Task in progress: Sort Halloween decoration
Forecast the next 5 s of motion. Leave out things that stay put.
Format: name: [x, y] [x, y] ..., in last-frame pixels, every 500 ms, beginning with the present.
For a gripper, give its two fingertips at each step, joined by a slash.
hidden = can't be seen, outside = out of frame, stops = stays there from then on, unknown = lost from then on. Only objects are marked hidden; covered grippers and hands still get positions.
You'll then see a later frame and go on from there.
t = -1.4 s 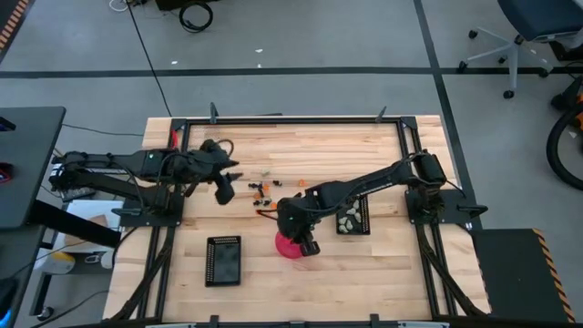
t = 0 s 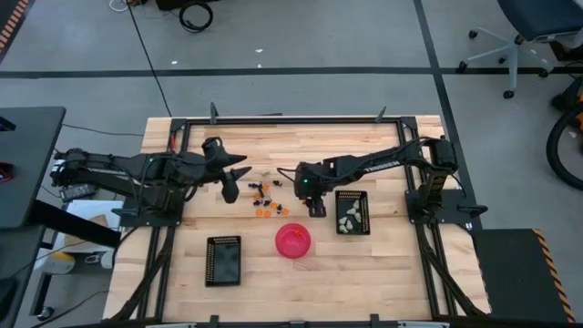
small orange pumpkin: [304, 201] hidden hidden hidden hidden hidden hidden [294, 232] stops
robot's left gripper: [247, 158]/[251, 166] [246, 150]/[251, 158] [246, 150]/[251, 158] [246, 151]/[250, 158] [246, 151]/[250, 158] [246, 151]/[250, 159] [247, 158]/[251, 166] [256, 175]/[259, 183] [250, 181]/[255, 187] [248, 186]/[253, 192] [241, 193]/[247, 199]
robot's right gripper: [304, 204]/[303, 193] [305, 206]/[304, 196] [304, 208]/[303, 198] [304, 206]/[304, 202] [292, 219]/[291, 214] [287, 243]/[285, 237] [288, 237]/[287, 227] [303, 184]/[305, 174] [304, 183]/[305, 174] [300, 190]/[300, 181] [300, 191]/[300, 186]

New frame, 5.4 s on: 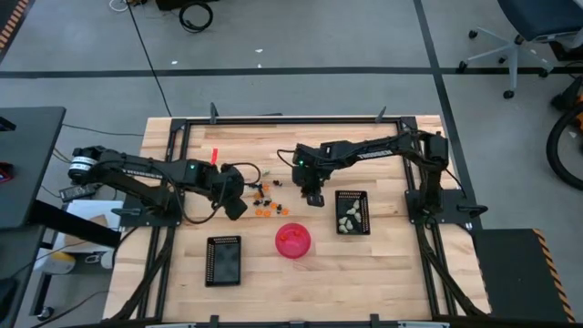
robot's left gripper: [232, 194]/[237, 200] [231, 194]/[236, 200] [247, 202]/[251, 209] [257, 208]/[260, 216] [267, 205]/[269, 213] [269, 207]/[270, 215] [268, 211]/[269, 219] [269, 214]/[269, 217] [273, 212]/[273, 214] [284, 212]/[284, 212] [283, 217]/[282, 224]
robot's right gripper: [302, 198]/[302, 194] [300, 213]/[300, 209] [297, 219]/[296, 213] [295, 221]/[294, 216] [301, 196]/[300, 190] [305, 190]/[305, 183] [305, 191]/[305, 184] [306, 191]/[305, 184] [307, 189]/[307, 183] [315, 175]/[316, 168] [315, 177]/[315, 171]

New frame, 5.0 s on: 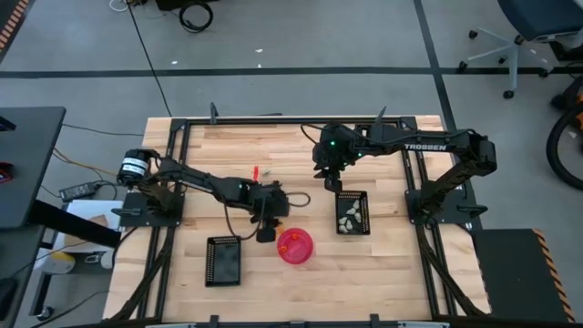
robot's left gripper: [283, 217]/[282, 224] [281, 218]/[279, 227] [277, 218]/[275, 226] [271, 213]/[269, 220] [270, 211]/[267, 219] [267, 214]/[264, 222] [266, 216]/[265, 219] [267, 217]/[266, 218] [268, 217]/[268, 217] [271, 214]/[271, 215] [295, 228]/[295, 229]
robot's right gripper: [315, 177]/[315, 171] [315, 181]/[315, 174] [314, 180]/[314, 174] [311, 179]/[311, 172] [310, 178]/[310, 172] [310, 178]/[310, 172] [310, 178]/[310, 172] [310, 178]/[310, 172] [310, 176]/[310, 170] [310, 176]/[310, 170] [317, 164]/[318, 158]

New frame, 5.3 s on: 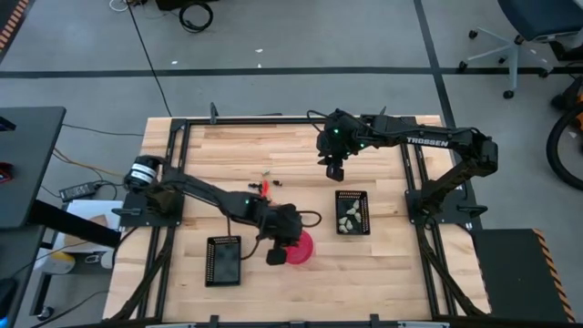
robot's left gripper: [299, 244]/[299, 245] [298, 240]/[299, 244] [284, 228]/[284, 235] [274, 222]/[271, 230] [283, 222]/[279, 233] [286, 225]/[280, 235] [285, 227]/[281, 234] [284, 228]/[283, 231] [286, 216]/[285, 219] [299, 218]/[298, 221] [299, 241]/[299, 244]

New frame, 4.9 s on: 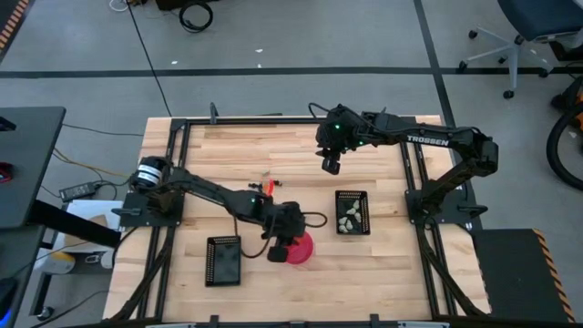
robot's left gripper: [299, 240]/[299, 243] [303, 241]/[302, 244] [309, 228]/[309, 231] [305, 229]/[305, 237] [275, 205]/[274, 213] [258, 207]/[258, 215] [259, 210]/[259, 217] [261, 212]/[261, 217] [261, 214]/[261, 216] [276, 217]/[276, 217] [284, 217]/[285, 222]

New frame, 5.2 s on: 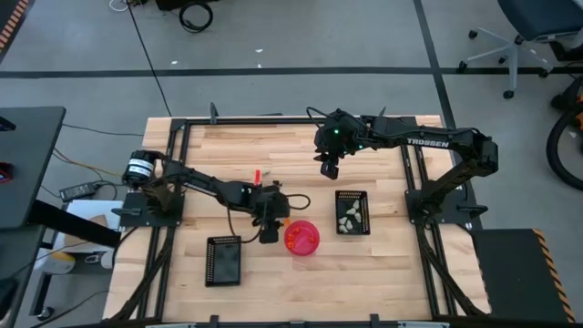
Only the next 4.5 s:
small orange pumpkin: [286, 221] [287, 220] hidden [295, 216] [296, 216] [296, 216] hidden [295, 179] stops
robot's left gripper: [284, 216]/[284, 225] [289, 216]/[288, 225] [291, 216]/[291, 219] [293, 211]/[293, 213] [296, 209]/[296, 211] [299, 208]/[297, 218] [299, 211]/[297, 220] [294, 184]/[296, 192] [291, 170]/[295, 177] [291, 180]/[294, 186]
robot's right gripper: [314, 159]/[316, 153] [314, 160]/[316, 154] [314, 160]/[316, 154] [314, 160]/[316, 154] [321, 163]/[322, 157] [318, 162]/[320, 155] [318, 161]/[319, 155] [318, 161]/[320, 155] [310, 159]/[311, 153] [300, 173]/[299, 168]

